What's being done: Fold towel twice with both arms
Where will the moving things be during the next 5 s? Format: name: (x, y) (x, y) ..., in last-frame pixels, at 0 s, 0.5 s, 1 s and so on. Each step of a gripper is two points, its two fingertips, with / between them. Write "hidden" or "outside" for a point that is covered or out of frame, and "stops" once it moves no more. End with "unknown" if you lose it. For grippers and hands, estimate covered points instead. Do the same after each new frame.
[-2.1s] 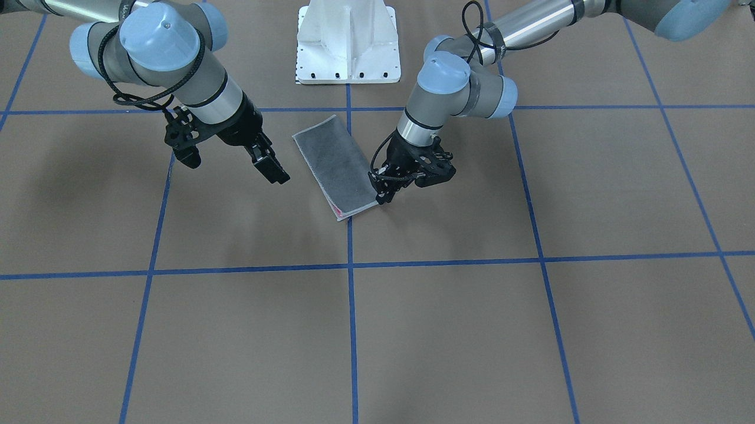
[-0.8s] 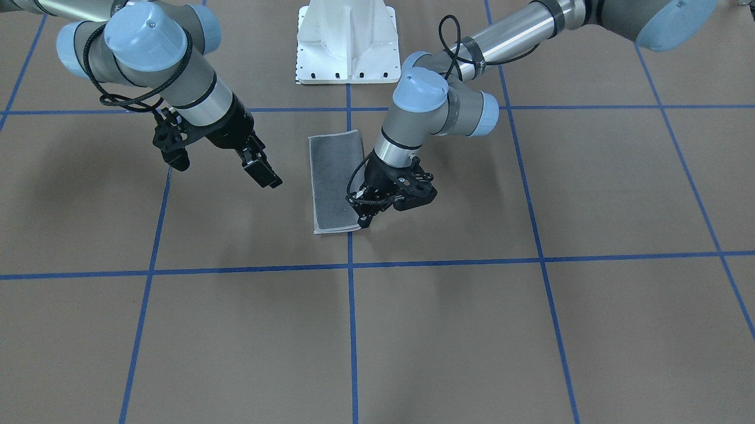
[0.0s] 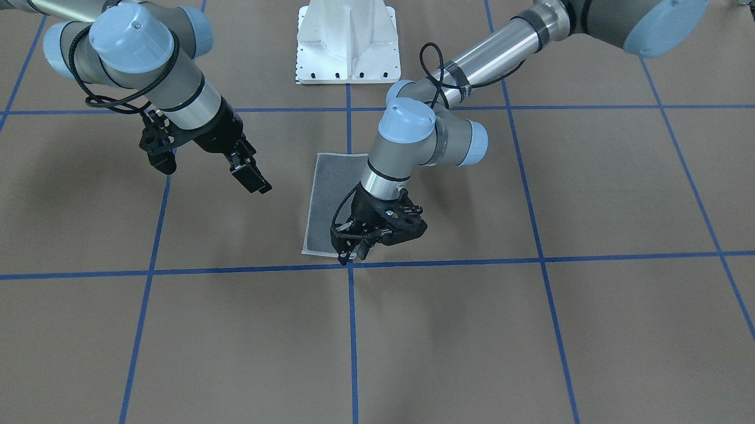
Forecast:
robot's left gripper: (355, 260)/(345, 263) (389, 230)/(361, 236) (393, 199)/(374, 203) (379, 176)/(370, 178) (373, 168)/(365, 169) (371, 164)/(363, 165) (371, 161)/(362, 163) (369, 159)/(360, 160) (365, 158)/(360, 159) (359, 155)/(359, 155) (351, 152)/(351, 152)
robot's right gripper: (268, 190)/(253, 157) (262, 195)/(249, 162) (257, 198)/(243, 164) (253, 202)/(238, 169) (251, 203)/(236, 170) (249, 204)/(235, 171) (246, 206)/(232, 173) (243, 208)/(229, 175) (237, 211)/(220, 179) (230, 213)/(213, 182) (224, 214)/(206, 183)

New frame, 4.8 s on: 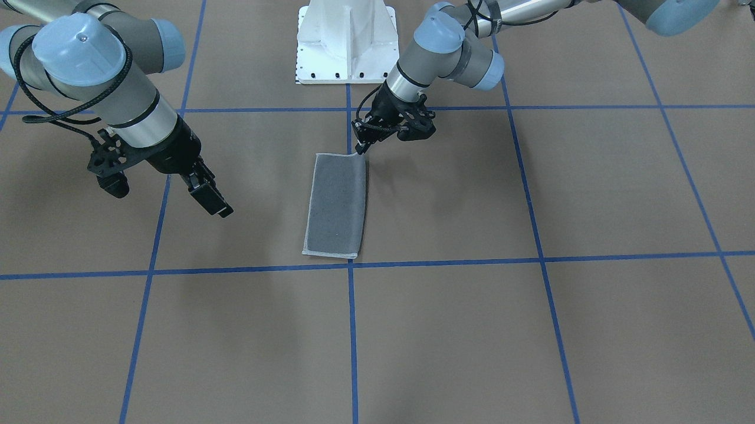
grey towel with pink inside: (336, 205) (335, 212) (334, 219) (334, 225) stops
robot's left gripper: (355, 151)/(355, 151) (346, 157)/(346, 157) (336, 188)/(335, 188) (341, 225)/(341, 226) (341, 242)/(340, 242) (347, 252)/(346, 252) (358, 246)/(337, 255) (348, 229)/(323, 237) (351, 218)/(327, 227) (362, 211)/(339, 220) (374, 196)/(351, 203)
robot's right gripper: (227, 214)/(210, 182) (222, 215)/(205, 183) (218, 216)/(200, 185) (215, 216)/(197, 185) (215, 217)/(196, 186) (215, 217)/(197, 186) (217, 217)/(198, 187) (215, 218)/(197, 187) (210, 219)/(191, 188) (209, 220)/(190, 188) (223, 229)/(203, 198)

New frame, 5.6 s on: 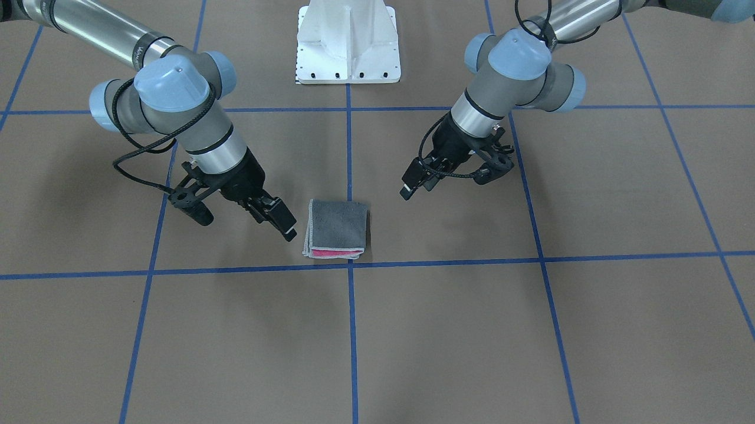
robot's left gripper: (422, 190)/(401, 198) (444, 189)/(423, 198) (449, 190)/(430, 199) stops
robot's right gripper: (290, 238)/(263, 221) (319, 229)/(287, 229) (337, 242)/(307, 248) (330, 246)/(306, 252) (320, 247)/(300, 253) (317, 248)/(302, 253) stops

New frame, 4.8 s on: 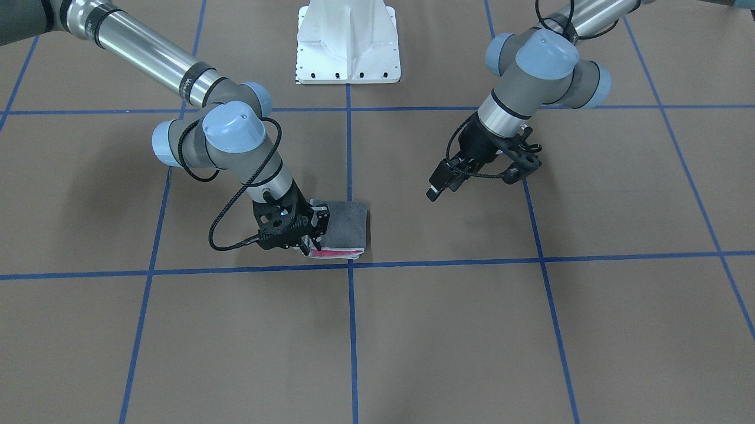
robot's left gripper: (450, 191)/(430, 199) (449, 190)/(429, 199) (448, 190)/(429, 198) (448, 190)/(429, 198) (448, 190)/(428, 198) (448, 190)/(428, 198) (447, 189)/(428, 197) (445, 188)/(425, 196) (425, 195)/(405, 204) (397, 207)/(376, 216) (372, 210)/(351, 217)
robot's right gripper: (318, 248)/(307, 252) (317, 249)/(306, 253) (313, 251)/(309, 252) (310, 251)/(310, 251) (308, 255)/(308, 255) (304, 258)/(304, 258) (300, 259)/(300, 259) stops

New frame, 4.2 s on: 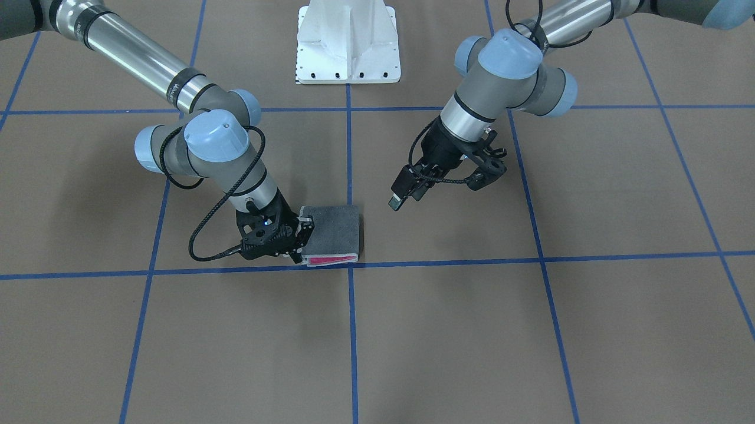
robot's left gripper: (414, 200)/(394, 208) (385, 210)/(364, 218) (365, 211)/(345, 218) (360, 214)/(339, 221) (355, 214)/(336, 221) (349, 215)/(333, 219) (351, 217)/(338, 221) (353, 217)/(340, 221) (352, 215)/(339, 219) (366, 206)/(353, 210) (375, 207)/(363, 211)
robot's right gripper: (298, 260)/(298, 260) (298, 260)/(298, 260) (298, 260)/(298, 260) (297, 260)/(297, 260) (297, 260)/(297, 260) (297, 259)/(297, 259) (297, 259)/(297, 259) (296, 260)/(296, 260) (296, 259)/(296, 259) (296, 257)/(288, 260) (250, 236)/(212, 250)

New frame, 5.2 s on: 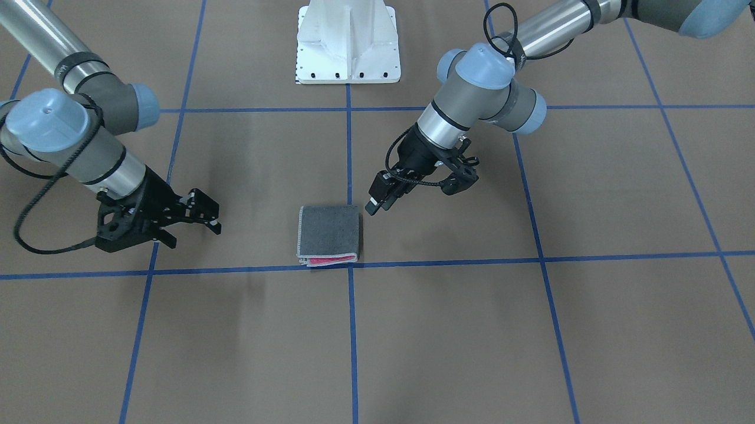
robot's left gripper: (381, 209)/(368, 213) (477, 206)/(461, 212) (616, 193)/(588, 194) (729, 185)/(686, 181) outside/(715, 164) outside/(733, 162) outside/(750, 157) outside/(751, 149) outside/(754, 158) outside outside
robot's right gripper: (220, 231)/(179, 243) (124, 232)/(82, 236) (29, 232)/outside outside outside outside outside outside outside outside outside

